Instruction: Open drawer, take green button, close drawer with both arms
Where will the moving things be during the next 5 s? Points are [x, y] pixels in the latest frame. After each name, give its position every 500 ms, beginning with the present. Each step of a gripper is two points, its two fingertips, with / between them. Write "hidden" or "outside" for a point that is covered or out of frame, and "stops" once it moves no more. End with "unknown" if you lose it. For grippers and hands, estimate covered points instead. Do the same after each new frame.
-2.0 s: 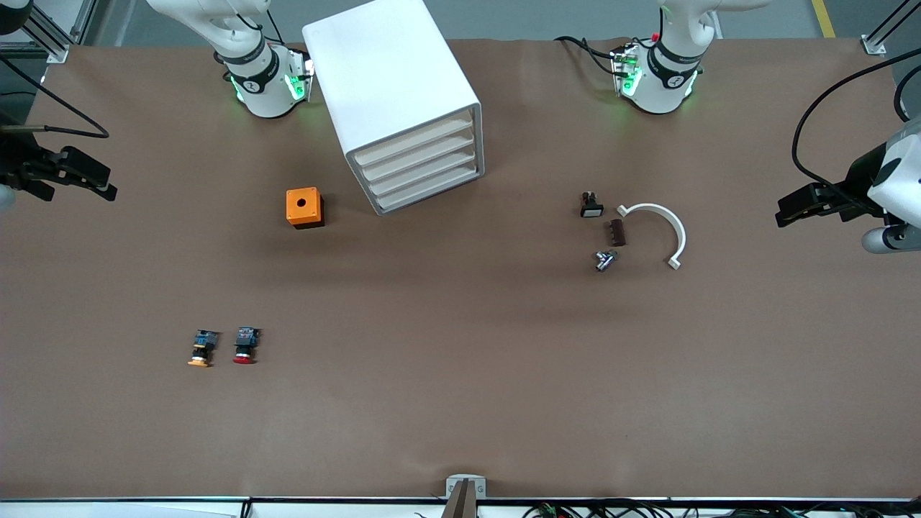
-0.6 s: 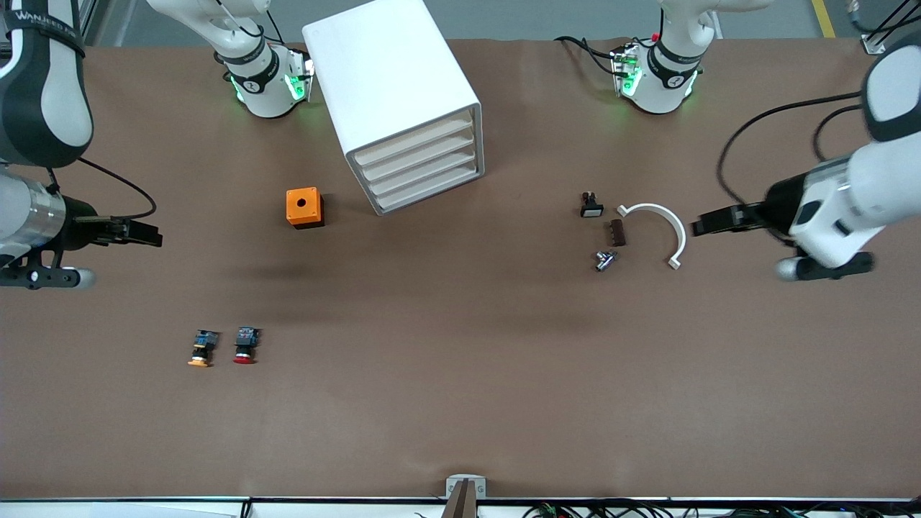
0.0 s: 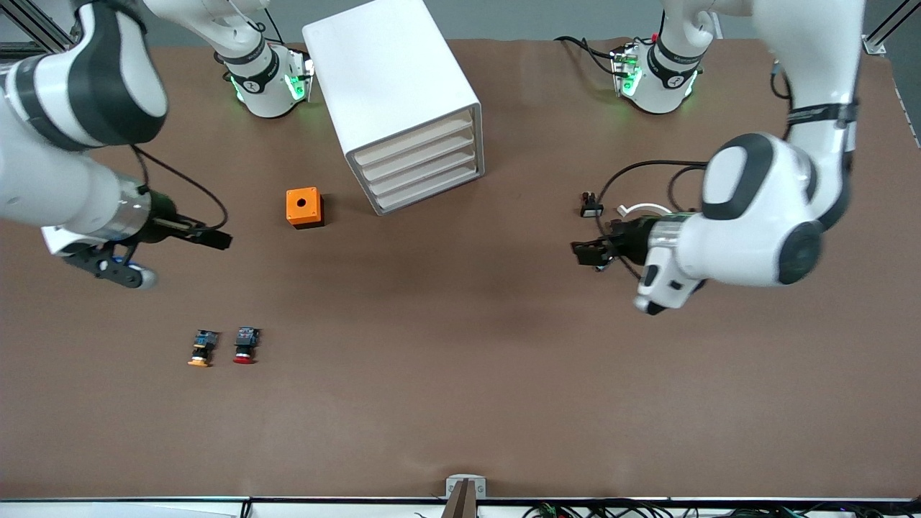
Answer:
white drawer: [404, 132] [404, 132] [404, 132] [404, 132] [404, 132] [404, 132] [404, 132] [407, 138] [410, 146] [417, 160] [432, 189]
green push button: hidden hidden hidden hidden hidden hidden hidden hidden hidden [442, 180] [458, 207]
robot's left gripper: [572, 247]/[610, 228] [519, 268]/[548, 238] [499, 269]/[516, 232] [480, 237]/[488, 203] [470, 206]/[472, 178] [455, 179]/[455, 161] [452, 158]/[452, 146] [452, 151]/[452, 149] [455, 157]/[455, 155] [466, 188]/[466, 186] [482, 214]/[482, 211]
robot's right gripper: [186, 224]/[230, 241] [265, 197]/[303, 225] [334, 194]/[368, 224] [351, 196]/[384, 227] [353, 196]/[385, 226] [353, 196]/[385, 226] [353, 195]/[386, 226] [354, 198]/[387, 229] [366, 207]/[397, 237] [389, 206]/[420, 236] [431, 202]/[459, 231]

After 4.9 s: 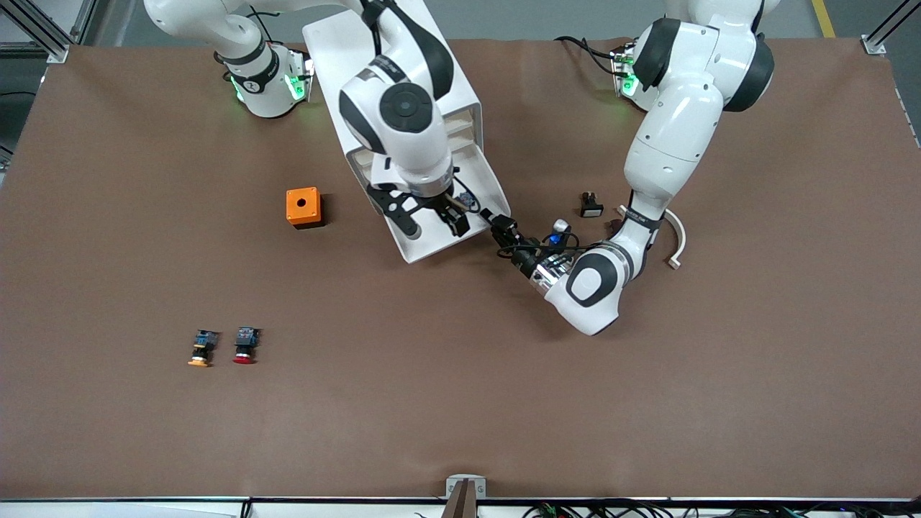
green push button: [458, 207] [460, 210] [460, 210] [460, 211] [458, 214] [393, 259] [308, 323] [285, 345] stops
robot's left gripper: [482, 213]/[481, 210] [483, 225]/[483, 212] [493, 255]/[498, 229] [509, 289]/[521, 253] [515, 309]/[534, 273] [527, 322]/[551, 292] [522, 335]/[552, 310] [499, 326]/[534, 307] [470, 300]/[506, 284] [449, 273]/[485, 259] [432, 247]/[466, 233]
robot's right gripper: [427, 202]/[455, 231] [447, 197]/[474, 223] [444, 202]/[469, 227] [452, 204]/[468, 219] [450, 209]/[463, 221] [386, 257]/[404, 266] [292, 319]/[312, 322] [279, 339]/[298, 339] [266, 342]/[284, 342] [263, 343]/[289, 342] [234, 334]/[275, 334]

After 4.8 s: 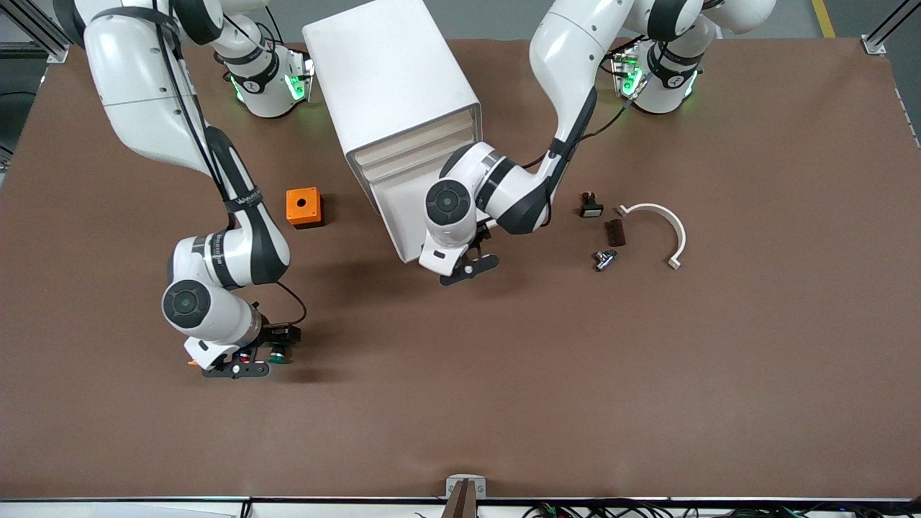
white drawer: [432, 189] [419, 162] [409, 141] [406, 135] stops
robot's left gripper: [439, 256]/[474, 242] [421, 233]/[456, 219] [408, 213]/[441, 198] [400, 202]/[431, 185] [399, 199]/[429, 180] [401, 205]/[432, 186] [429, 239]/[465, 218] [546, 205]/[592, 190] [674, 187]/[724, 179] [731, 181]/[781, 175] [754, 185]/[806, 181]
robot's right gripper: [250, 341]/[290, 340] [185, 303]/[231, 303] [115, 242]/[167, 243] [95, 225]/[148, 228] [67, 226]/[123, 230] [71, 207]/[127, 210] [59, 187]/[119, 188] [52, 190]/[110, 193] [40, 191]/[100, 191] [43, 193]/[103, 191] [47, 194]/[108, 192]

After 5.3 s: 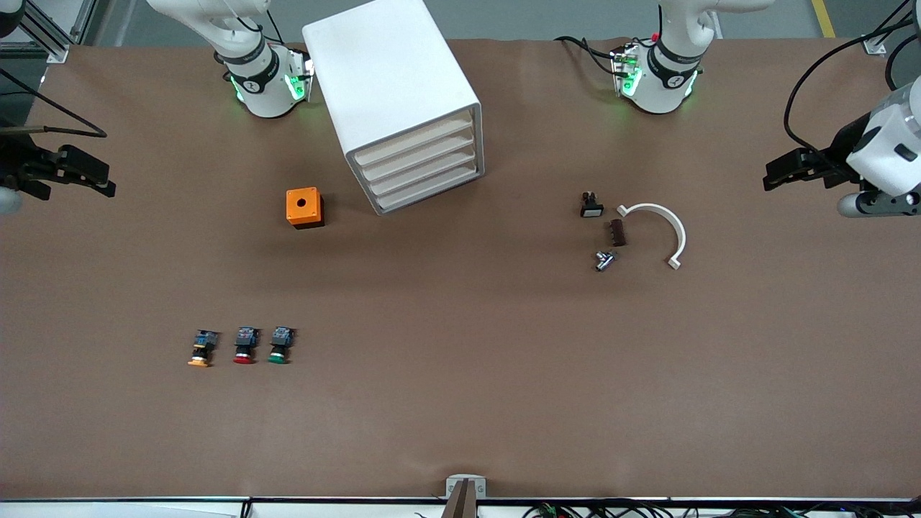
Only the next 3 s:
robot's left gripper: [766, 186]/[822, 183] [760, 182]/[820, 183] [771, 188]/[832, 188] [772, 190]/[833, 190] [790, 199]/[849, 195] [790, 201]/[849, 197] [790, 207]/[850, 204]

